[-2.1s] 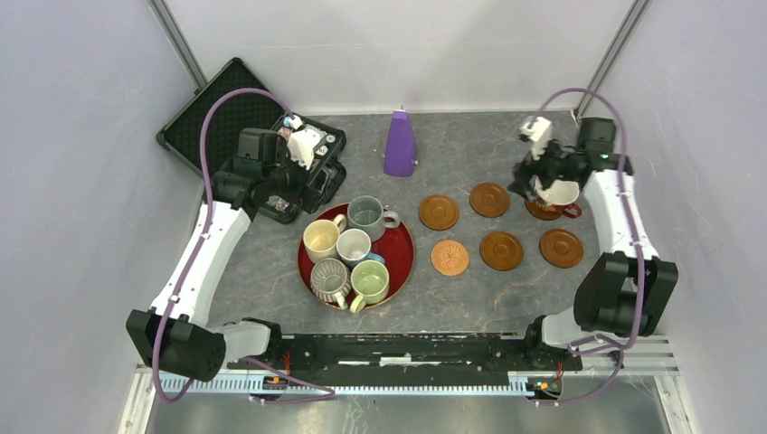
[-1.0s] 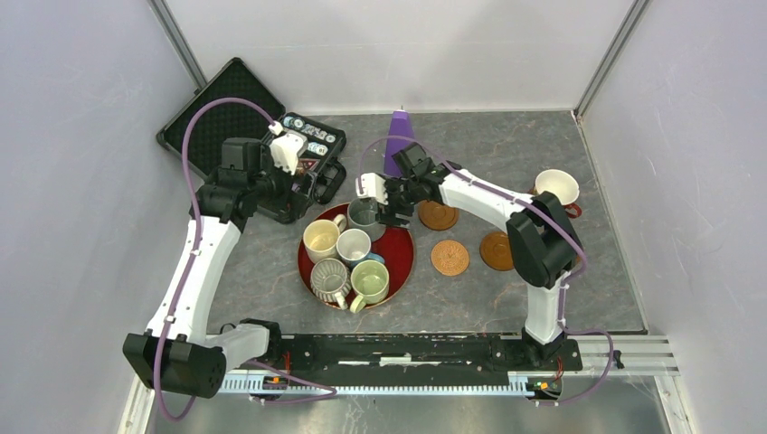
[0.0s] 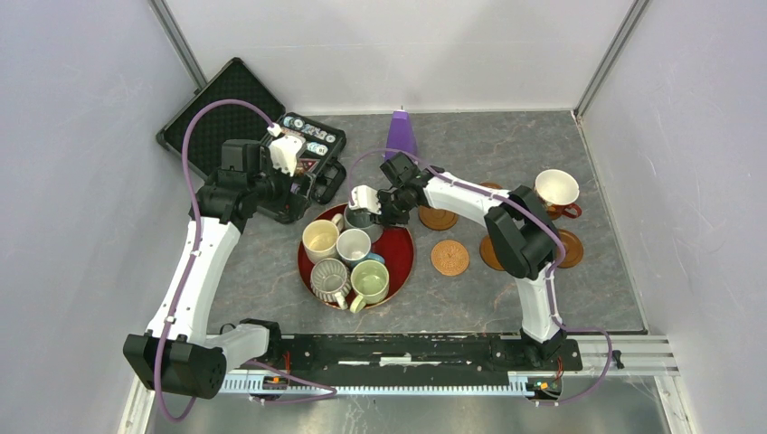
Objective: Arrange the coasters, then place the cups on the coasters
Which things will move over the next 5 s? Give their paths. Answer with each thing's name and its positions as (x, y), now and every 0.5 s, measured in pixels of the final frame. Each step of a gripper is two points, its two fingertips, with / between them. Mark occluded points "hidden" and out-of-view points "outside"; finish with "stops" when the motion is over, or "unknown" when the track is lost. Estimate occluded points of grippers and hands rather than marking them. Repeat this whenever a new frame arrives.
grey mug: (363, 222) (378, 225) (425, 199) (493, 222) (551, 241) (571, 242) (571, 241) (568, 239) (567, 239) (570, 241) (574, 238)
robot's left gripper: (277, 185)/(309, 202) (278, 187)/(309, 204) (281, 187)/(311, 204) (290, 187)/(318, 204) (297, 183)/(324, 200) (298, 171)/(325, 189) stops
robot's right gripper: (385, 228)/(384, 220) (398, 231)/(398, 225) (436, 201)/(438, 196) (512, 241)/(515, 236) (567, 262)/(571, 259) (585, 262)/(590, 259) (582, 260)/(588, 258) (576, 259)/(581, 257) (576, 259)/(581, 257) (580, 262)/(585, 260) (583, 259)/(589, 256)

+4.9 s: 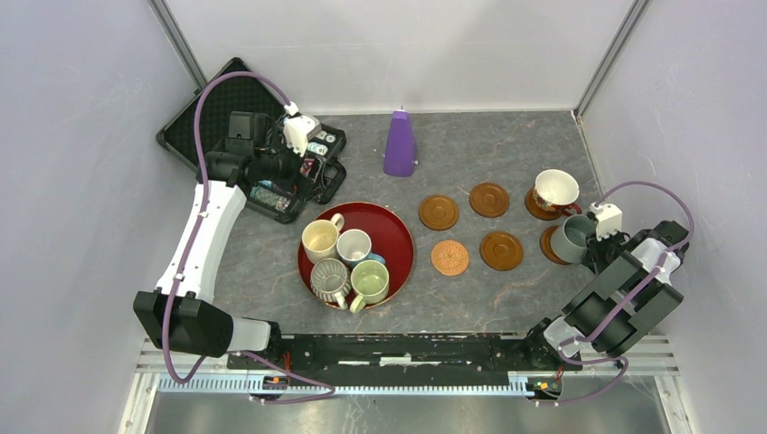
robot's left gripper: (297, 169)/(323, 189) (298, 169)/(324, 189) (298, 169)/(324, 189) (298, 169)/(324, 189) (298, 169)/(324, 189) (286, 165)/(316, 182) (276, 185)/(309, 198) (270, 203)/(303, 215) (274, 214)/(307, 227) stops
robot's right gripper: (583, 259)/(589, 257) (579, 256)/(584, 254) (576, 258)/(583, 254) (572, 262)/(585, 255) (580, 251)/(608, 237) (577, 195)/(609, 177) (460, 203)/(475, 174) (411, 271)/(411, 241) (401, 272)/(403, 250) (388, 259)/(391, 240) (381, 258)/(383, 241)

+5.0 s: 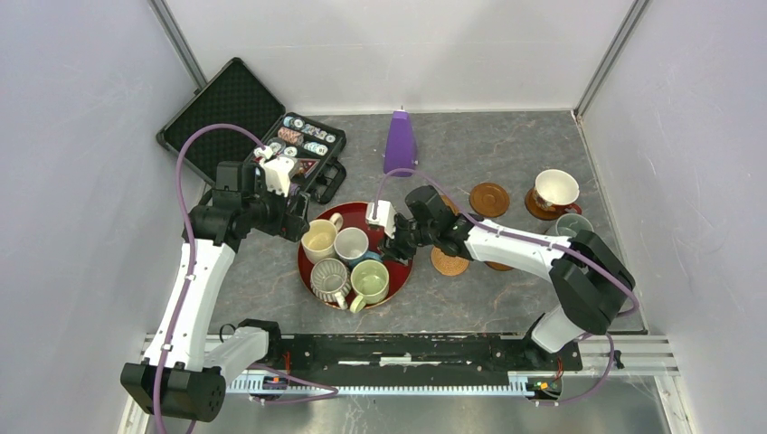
blue mug with white interior: (352, 247) (351, 245) (351, 245) (351, 245) (351, 246) (354, 247) (394, 238) (432, 234) (451, 239) stops
robot's right gripper: (380, 258)/(383, 241) (381, 248)/(385, 231) (383, 262)/(384, 242) (380, 256)/(381, 241) (373, 255)/(372, 241) (372, 253)/(372, 248) (411, 244)/(412, 239) (452, 259)/(456, 255) (458, 259)/(462, 256) (457, 263)/(463, 258) (446, 269)/(469, 245)

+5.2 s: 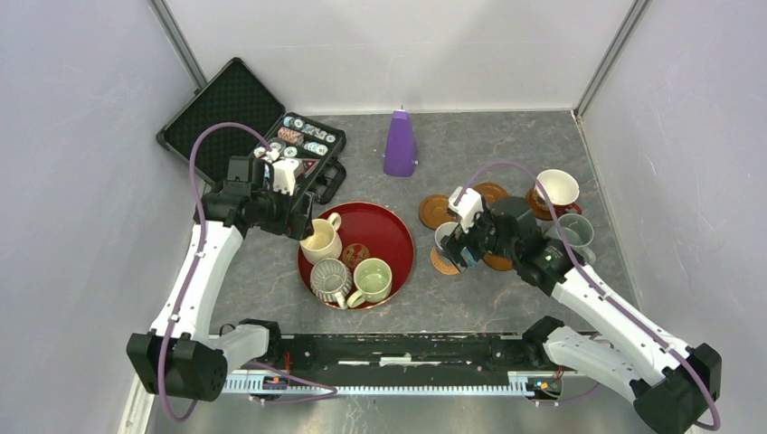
cream mug: (321, 240) (321, 240) (338, 237) (367, 237) (366, 239) (364, 241) (385, 197) (441, 178) (487, 187) stops
robot's left gripper: (280, 221)/(312, 231) (289, 237)/(320, 237) (319, 229)/(344, 230) (320, 192)/(346, 196) (291, 189)/(320, 190) (285, 190)/(314, 188) (284, 188)/(312, 187) stops
robot's right gripper: (441, 252)/(461, 223) (424, 239)/(435, 205) (421, 231)/(430, 197) (403, 217)/(401, 186) (389, 245)/(379, 218) (385, 240)/(381, 228) (392, 218)/(392, 213) (471, 189)/(475, 186) (499, 207)/(504, 205) stops

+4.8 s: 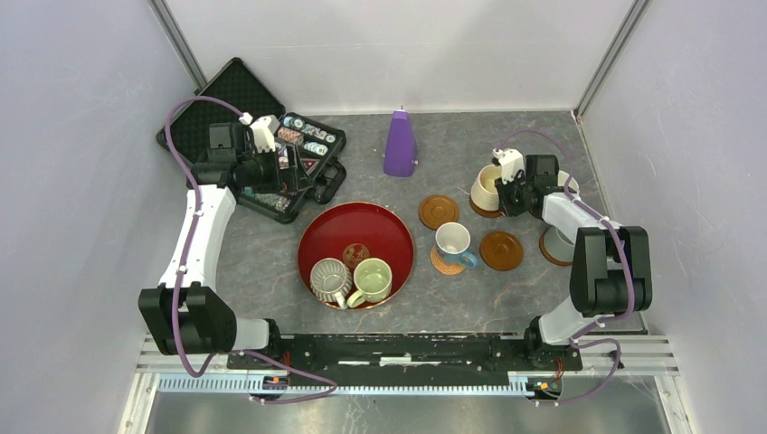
light green mug: (372, 281) (372, 281) (372, 281) (372, 281) (372, 281) hidden (373, 277) (370, 247) (365, 232) stops
robot's left gripper: (282, 184)/(311, 183) (282, 185)/(311, 183) (281, 199)/(310, 204) (324, 241)/(334, 274) (380, 256)/(371, 293) (399, 273)/(376, 303) (400, 257)/(379, 286) (394, 225)/(381, 257) (387, 194)/(386, 228) (371, 153)/(392, 180) (281, 150)/(317, 160)
robot's right gripper: (501, 206)/(505, 204) (503, 211)/(510, 208) (494, 202)/(516, 189) (471, 199)/(493, 177) (472, 197)/(494, 175) (475, 197)/(498, 176) (477, 196)/(501, 176) (476, 197)/(499, 177) (476, 195)/(499, 175) (462, 186)/(485, 166) (393, 238)/(410, 209)

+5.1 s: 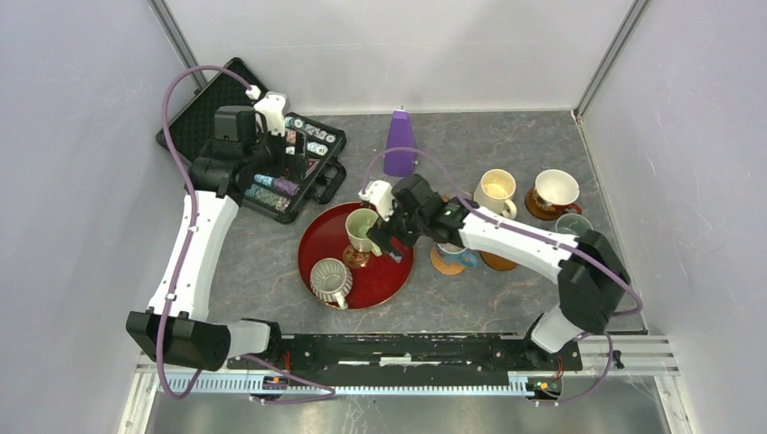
light green mug: (364, 231) (364, 231) (364, 230) (411, 186) (434, 193) (442, 200) stops
robot's left gripper: (273, 155)/(309, 163) (262, 159)/(299, 164) (263, 164)/(299, 169) (266, 165)/(302, 171) (268, 165)/(304, 171) (268, 165)/(304, 170) (269, 166)/(304, 172) (270, 167)/(305, 173) (273, 168)/(307, 174) (276, 177)/(309, 186) (278, 183)/(311, 193)
robot's right gripper: (384, 249)/(400, 221) (372, 250)/(388, 233) (380, 241)/(383, 238) (417, 196)/(420, 193) (448, 213)/(452, 210) (454, 214)/(458, 212) (454, 218)/(457, 216) (450, 218)/(460, 210) (454, 211)/(468, 200) (460, 213)/(479, 192) (474, 246)/(486, 228)

